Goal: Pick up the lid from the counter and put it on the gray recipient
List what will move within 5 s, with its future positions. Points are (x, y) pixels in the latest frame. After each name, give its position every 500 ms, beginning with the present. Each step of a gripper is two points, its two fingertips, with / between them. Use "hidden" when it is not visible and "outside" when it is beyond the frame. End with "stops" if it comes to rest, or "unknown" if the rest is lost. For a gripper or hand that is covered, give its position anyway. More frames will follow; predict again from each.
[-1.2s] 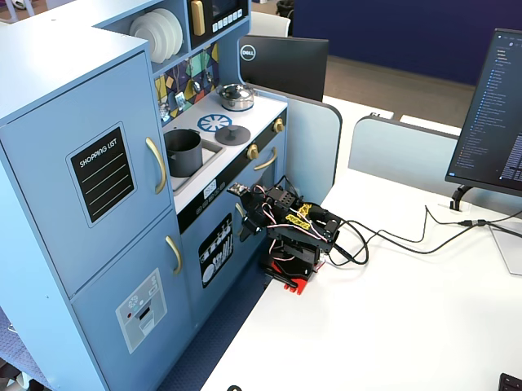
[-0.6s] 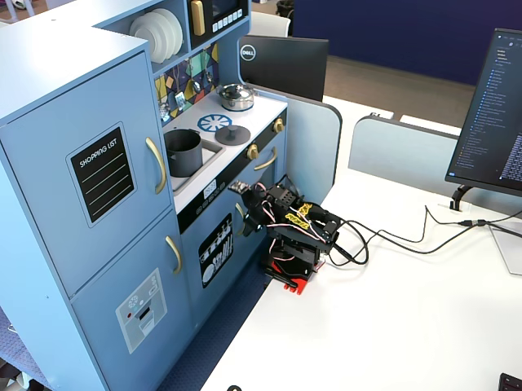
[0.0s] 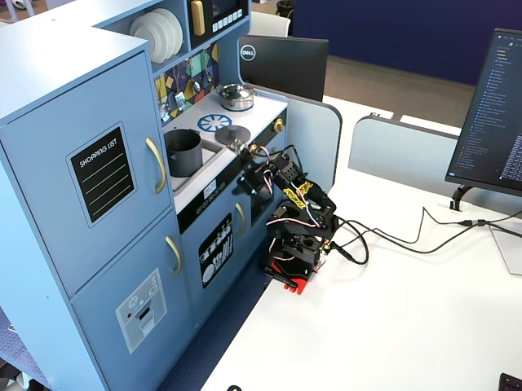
gray round lid: (232, 135) (232, 135) (232, 135) (232, 135) (232, 135) (232, 135) (232, 134) (231, 132) (226, 128) (206, 122) (190, 124)
black robot gripper: (235, 195)/(232, 192) (232, 175)/(229, 174) (228, 156)/(225, 155) (226, 139)/(222, 140) (229, 136)/(221, 138) (232, 133)/(220, 136) (232, 130)/(222, 133) (230, 128)/(223, 129) (225, 124)/(220, 124) (206, 118)/(201, 118) (190, 120)/(186, 119)

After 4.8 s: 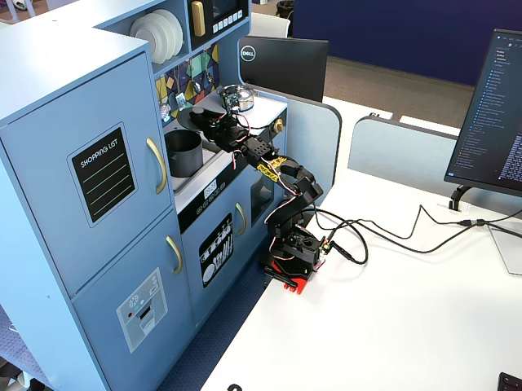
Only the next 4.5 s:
gray round lid: (194, 119) (184, 131) (181, 138) stops
black robot gripper: (194, 115)/(190, 114) (183, 128)/(179, 126) (179, 135)/(176, 134) (177, 137)/(173, 136) (178, 136)/(171, 140) (181, 136)/(167, 145) (204, 158)/(195, 165) (228, 188)/(226, 190) (240, 222)/(237, 221) (246, 242)/(244, 239)

